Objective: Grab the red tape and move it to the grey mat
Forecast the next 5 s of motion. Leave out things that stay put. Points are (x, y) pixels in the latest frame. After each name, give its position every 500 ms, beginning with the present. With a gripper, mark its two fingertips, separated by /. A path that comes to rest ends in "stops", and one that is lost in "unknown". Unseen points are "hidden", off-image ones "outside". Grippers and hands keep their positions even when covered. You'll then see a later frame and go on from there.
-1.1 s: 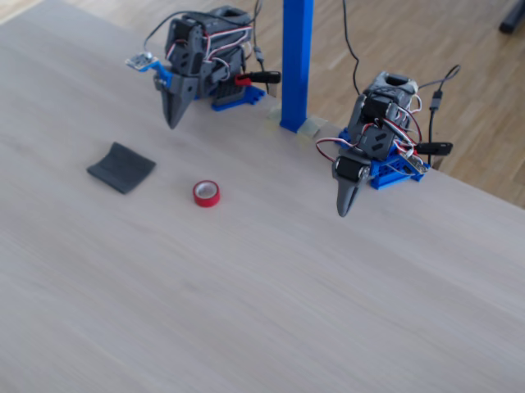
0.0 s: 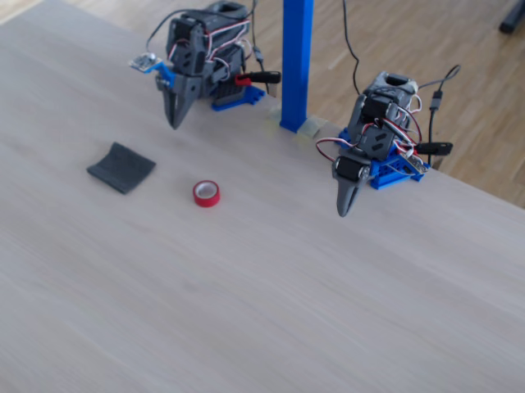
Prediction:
red tape roll: (207, 193) (207, 193) (207, 193) (207, 193) (207, 193) (207, 193) (207, 193) (205, 194) (203, 197) (194, 192) (161, 170)
left gripper: (173, 128)/(176, 129) (174, 126)/(183, 128) (176, 132)/(190, 133) (180, 159)/(195, 160) (181, 178)/(196, 180) (180, 189)/(195, 189) (187, 190)/(208, 190) (185, 195)/(205, 194) (182, 201)/(199, 199) (178, 194)/(188, 192) (146, 170)/(156, 170)

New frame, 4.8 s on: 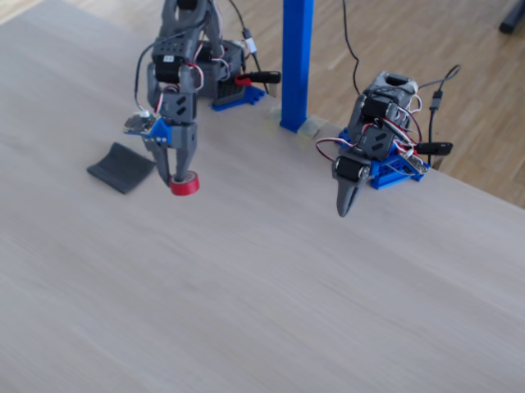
red tape roll: (185, 183) (126, 150) (97, 130) (91, 143) (106, 153) (116, 157) stops
left gripper: (169, 186)/(178, 183) (112, 147)/(122, 150) (88, 127)/(95, 130) (82, 138)/(89, 143) (96, 147)/(104, 152) (107, 151)/(114, 157) (107, 152)/(116, 159) (104, 142)/(112, 149) (126, 124)/(129, 126) (140, 126)/(143, 129) (150, 129)/(153, 130)

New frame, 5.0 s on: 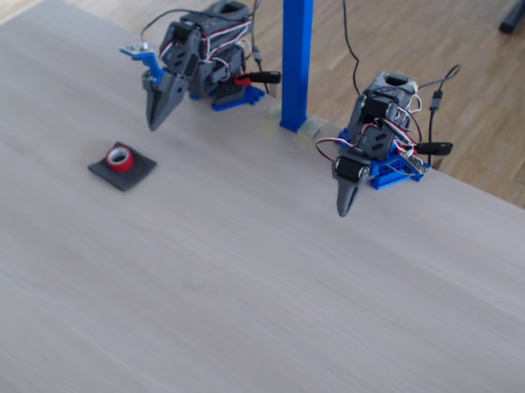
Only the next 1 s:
left gripper: (150, 129)/(153, 130) (158, 127)/(161, 129) (167, 126)/(169, 128)

